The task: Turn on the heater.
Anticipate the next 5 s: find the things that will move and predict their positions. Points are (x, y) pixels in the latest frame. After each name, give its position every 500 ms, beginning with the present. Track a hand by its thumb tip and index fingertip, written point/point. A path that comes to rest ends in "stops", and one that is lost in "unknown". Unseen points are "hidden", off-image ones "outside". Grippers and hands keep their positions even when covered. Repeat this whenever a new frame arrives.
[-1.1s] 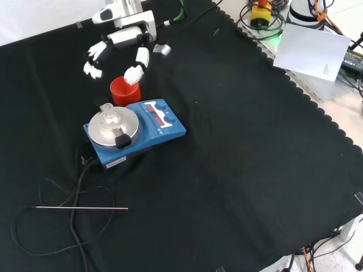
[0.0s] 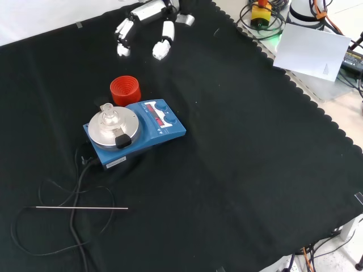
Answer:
white five-fingered robot hand: (158, 56)/(121, 53) (170, 61)/(131, 60) (176, 65)/(138, 68) (182, 69)/(146, 76) (187, 73)/(152, 84) (188, 77)/(157, 91) (189, 81)/(161, 99) (191, 84)/(166, 106) (194, 88)/(169, 110) (197, 91)/(173, 114) (197, 91)/(173, 114)

